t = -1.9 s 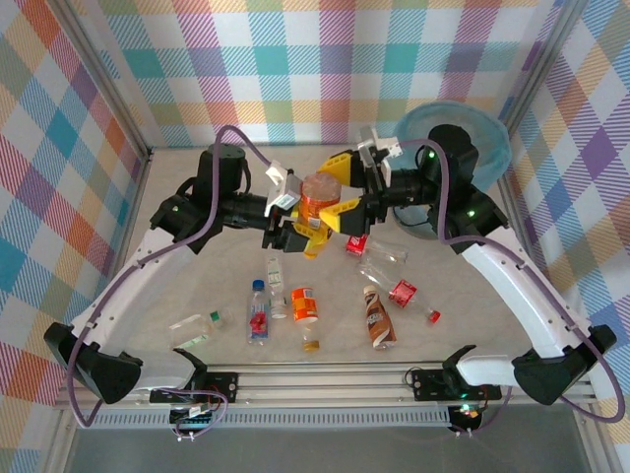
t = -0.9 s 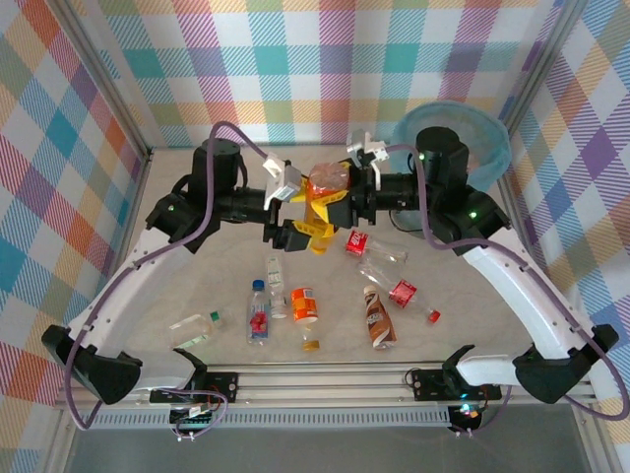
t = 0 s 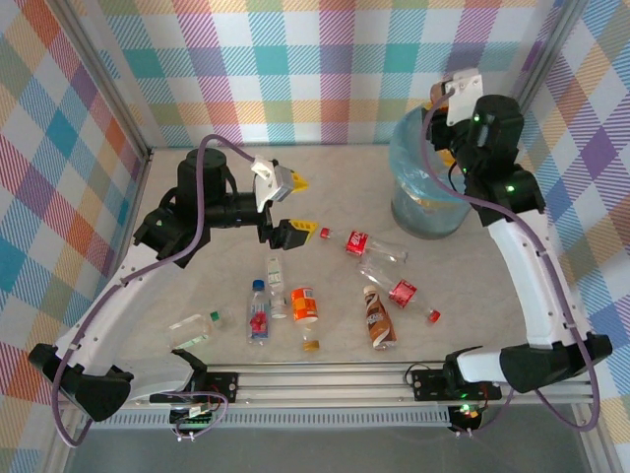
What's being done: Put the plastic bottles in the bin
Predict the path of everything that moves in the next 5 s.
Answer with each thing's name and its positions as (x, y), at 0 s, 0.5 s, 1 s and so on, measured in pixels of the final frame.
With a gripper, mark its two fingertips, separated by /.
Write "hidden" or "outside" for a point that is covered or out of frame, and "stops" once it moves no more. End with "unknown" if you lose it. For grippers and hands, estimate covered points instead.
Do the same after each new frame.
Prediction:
robot's left gripper: (307, 187)/(317, 224) (308, 193)/(318, 228) (310, 194)/(320, 227) (310, 195)/(321, 227) (312, 196)/(322, 227) (291, 185)/(313, 205) (257, 226)/(285, 225) (261, 283)/(286, 279) (290, 308)/(318, 308) (290, 318)/(317, 317) (296, 328)/(318, 327)
robot's right gripper: (432, 106)/(457, 99) (438, 136)/(461, 132) (438, 152)/(462, 151) (436, 146)/(466, 148) (439, 139)/(472, 143) (429, 121)/(459, 124) (367, 153)/(396, 145) (353, 214)/(377, 203) (368, 235)/(392, 226) (372, 243)/(396, 235) (370, 244)/(394, 237)

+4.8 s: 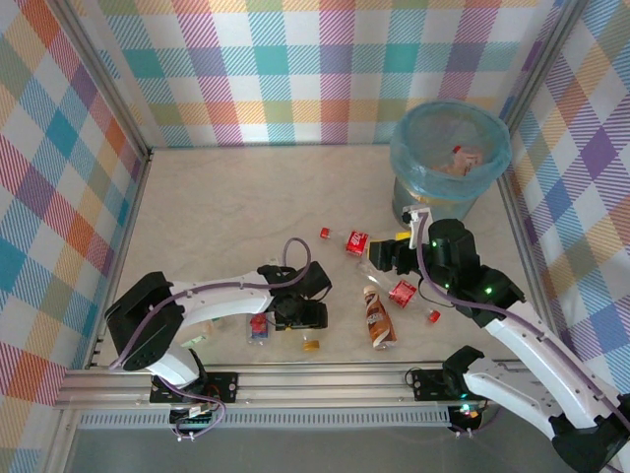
orange-label bottle with gold cap: (305, 313) (306, 312) (325, 250) (329, 223) (317, 239) (333, 263) (334, 246) (331, 230) (382, 163) (410, 140) (416, 140)
robot's left gripper: (294, 325)/(319, 324) (298, 325)/(318, 326) (316, 259)/(336, 267) (316, 225)/(336, 237) (312, 244)/(326, 263) (336, 270)/(337, 296) (335, 253)/(338, 277) (330, 234)/(337, 259) (278, 199)/(306, 230) (294, 203)/(322, 229) (300, 207)/(328, 229)
robot's right gripper: (371, 243)/(395, 236) (371, 243)/(395, 236) (344, 184)/(369, 171) (323, 171)/(343, 158) (333, 211)/(343, 193) (344, 251)/(338, 211) (330, 245)/(320, 218) (328, 226)/(318, 204) (359, 160)/(372, 142) (417, 100)/(443, 93) (404, 116)/(428, 112)

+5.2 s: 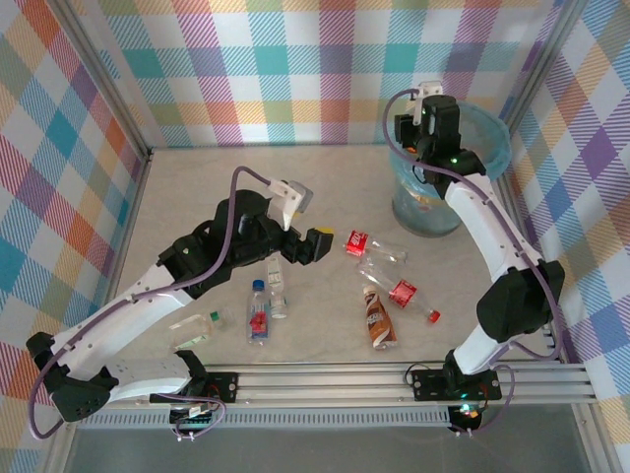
robot's left gripper: (302, 209)/(331, 230) (301, 211)/(329, 232) (300, 208)/(329, 228) (299, 208)/(329, 228) (299, 208)/(328, 227) (266, 220)/(300, 228) (258, 272)/(285, 269) (274, 294)/(300, 287) (267, 295)/(294, 289) stops
robot's right gripper: (403, 117)/(427, 115) (403, 125)/(424, 126) (420, 134)/(441, 138) (423, 130)/(451, 135) (420, 132)/(447, 137) (428, 108)/(457, 114) (378, 153)/(405, 151) (375, 184)/(401, 181) (376, 194)/(402, 190) stops

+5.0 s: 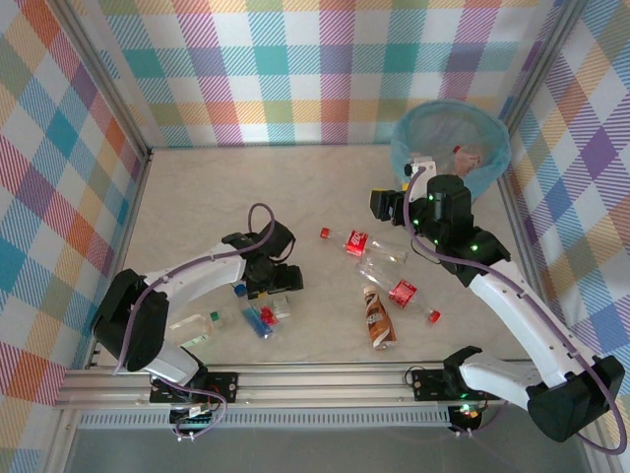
clear bottle with white label: (278, 286) (282, 283) (285, 263) (285, 221) (298, 219) (299, 236) (298, 241) (300, 250) (308, 248) (313, 235) (411, 133)
robot's left gripper: (265, 292)/(294, 287) (272, 290)/(296, 288) (278, 270)/(297, 269) (277, 225)/(296, 227) (294, 223)/(308, 231) (302, 241)/(308, 256) (302, 247)/(306, 264) (305, 255)/(306, 273) (311, 255)/(312, 271) (302, 237)/(311, 261) (263, 209)/(292, 234)
robot's right gripper: (375, 191)/(402, 187) (371, 193)/(398, 188) (375, 175)/(403, 166) (374, 175)/(402, 165) (343, 190)/(355, 166) (320, 225)/(315, 197) (314, 231)/(309, 199) (310, 235)/(301, 207) (305, 235)/(299, 216) (308, 224)/(307, 204) (397, 123)/(421, 110)

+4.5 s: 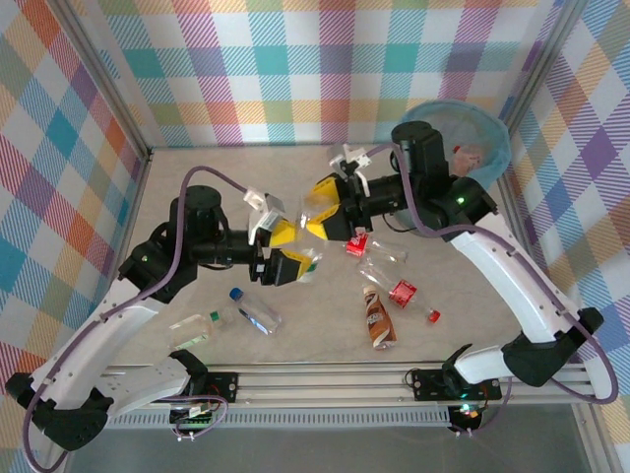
clear bottle with white label: (313, 235) (411, 133) (453, 143) (447, 151) (441, 156) (439, 158) (436, 158) hidden hidden hidden hidden
robot's left gripper: (302, 236)/(311, 261) (263, 209)/(292, 234) (261, 211)/(292, 232) (256, 220)/(289, 237) (255, 221)/(288, 238) (256, 214)/(290, 231) (253, 210)/(288, 226) (252, 209)/(288, 224) (254, 209)/(289, 224) (250, 212)/(286, 223) (227, 267)/(262, 258)
robot's right gripper: (309, 224)/(307, 203) (399, 122)/(424, 109) (440, 121)/(467, 115) (438, 141)/(463, 139) (437, 131)/(461, 133) (450, 124)/(473, 128) (444, 122)/(467, 126) (425, 122)/(457, 124) (417, 127)/(448, 134) (410, 129)/(435, 134) (377, 135)/(408, 132)

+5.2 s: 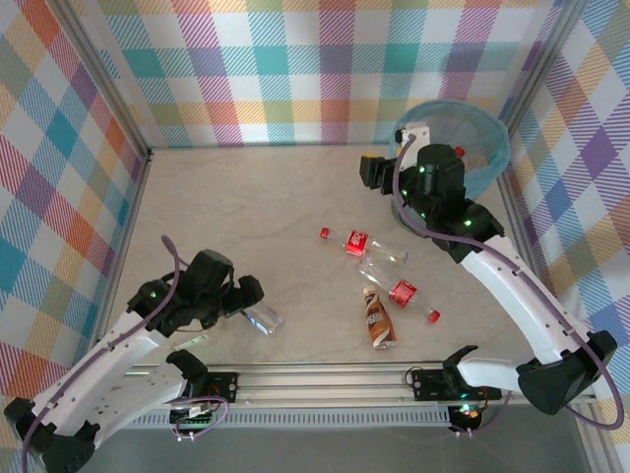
blue-capped water bottle: (256, 311) (256, 311) (258, 309) (267, 297) (277, 289) (284, 289) (288, 282) (289, 250) (286, 221) (283, 223) (288, 228)
robot's left gripper: (225, 309)/(256, 292) (239, 328)/(267, 306) (256, 325)/(284, 308) (263, 319)/(291, 306) (264, 314)/(292, 304) (274, 304)/(301, 299) (277, 302)/(297, 301) (277, 264)/(294, 268) (281, 233)/(296, 244) (284, 237)/(296, 251) (291, 244)/(301, 259)
robot's right gripper: (367, 155)/(398, 151) (360, 191)/(389, 184) (359, 194)/(389, 186) (357, 195)/(388, 187) (357, 195)/(388, 187) (354, 193)/(384, 185) (347, 183)/(378, 175) (334, 173)/(361, 166) (296, 187)/(307, 175) (285, 203)/(286, 187) (283, 222)/(277, 205)

